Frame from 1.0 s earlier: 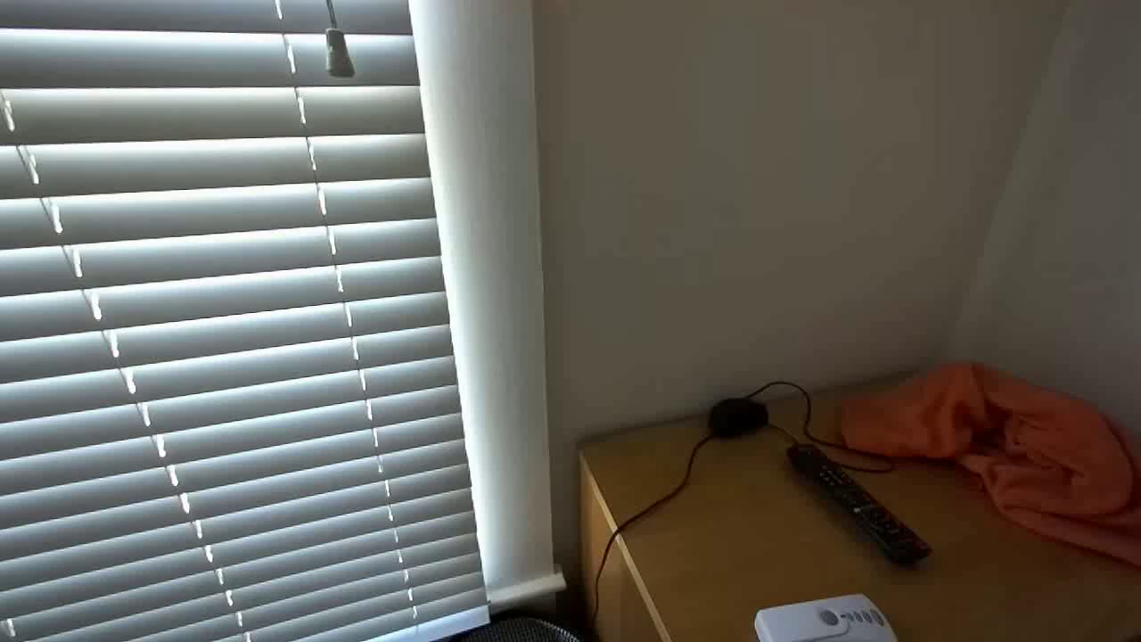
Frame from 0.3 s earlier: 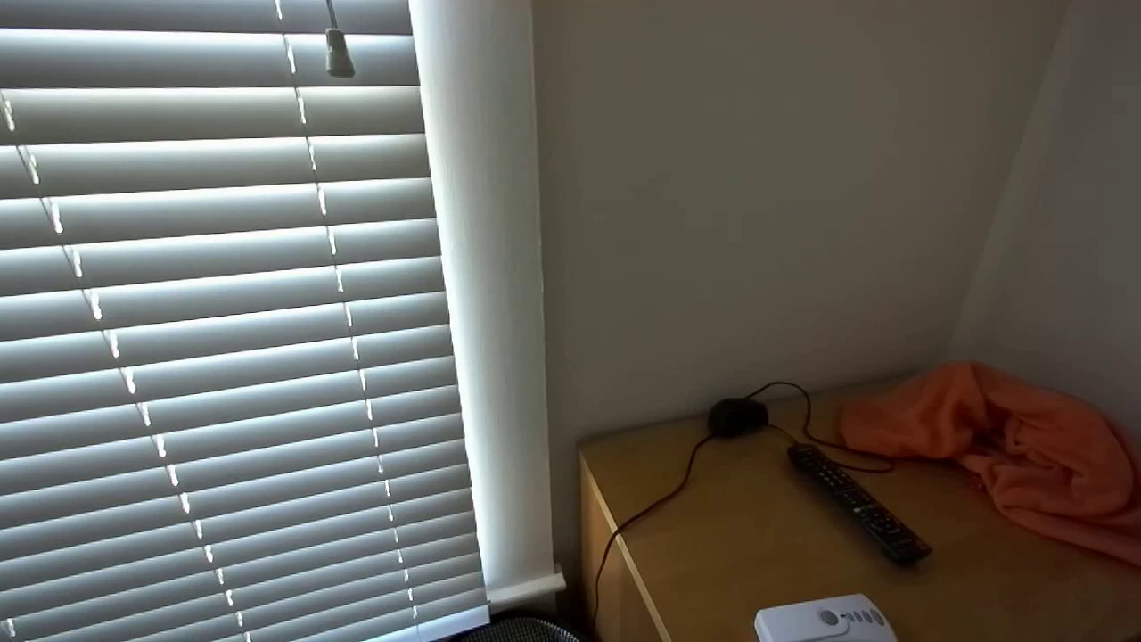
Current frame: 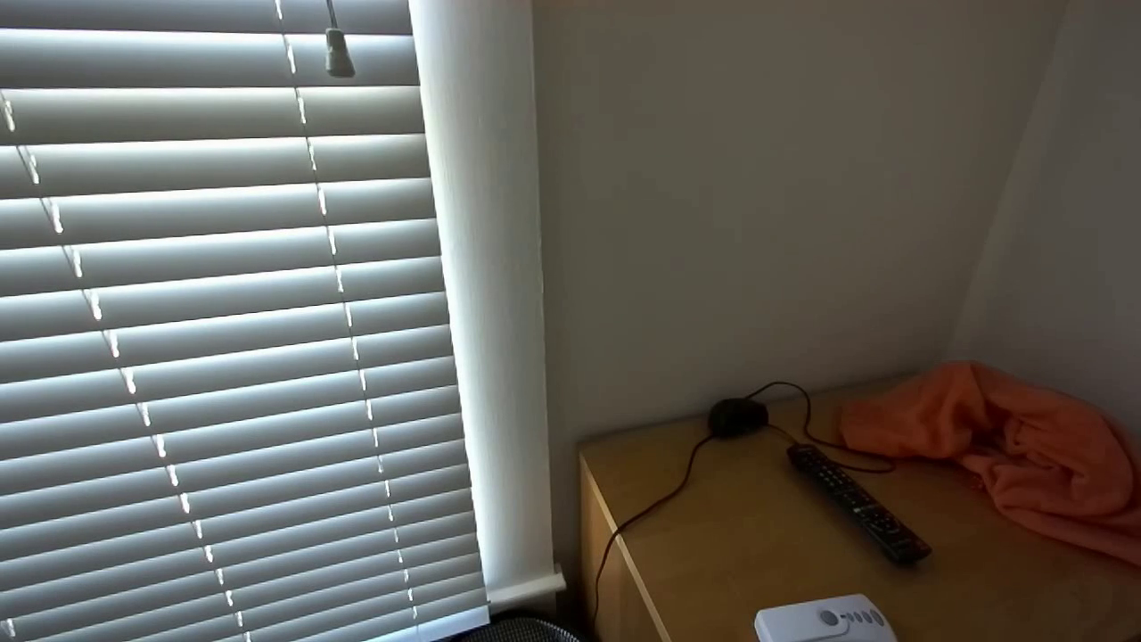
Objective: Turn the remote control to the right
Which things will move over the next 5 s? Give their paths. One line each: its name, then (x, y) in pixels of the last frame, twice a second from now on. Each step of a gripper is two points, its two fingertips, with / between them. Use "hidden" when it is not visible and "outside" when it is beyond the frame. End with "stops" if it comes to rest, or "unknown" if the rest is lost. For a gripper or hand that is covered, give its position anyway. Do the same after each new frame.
black robot gripper: outside (1114, 484)/(1139, 491) (1079, 499)/(1139, 496) (1026, 487)/(1111, 479) (924, 486)/(1000, 478) (874, 495)/(943, 486) (838, 500)/(902, 497) (826, 505)/(881, 495) (830, 507)/(873, 495) (837, 501)/(872, 492) (845, 490)/(883, 487)

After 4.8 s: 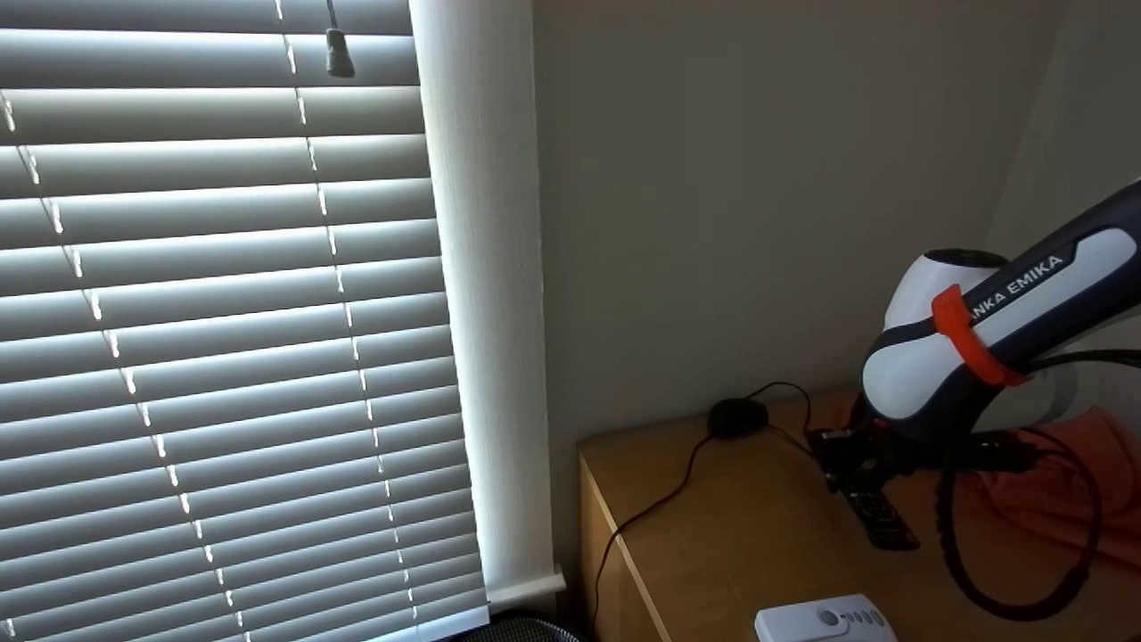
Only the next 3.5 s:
black remote control: (861, 490) (874, 487) (887, 483) (895, 492) (890, 504) stops
black robot gripper: (840, 492)/(877, 485) (852, 486)/(892, 490) (866, 479)/(906, 494) (881, 482)/(912, 506) (874, 491)/(913, 518) (869, 484)/(924, 514) (871, 468)/(941, 501) (873, 451)/(958, 488)

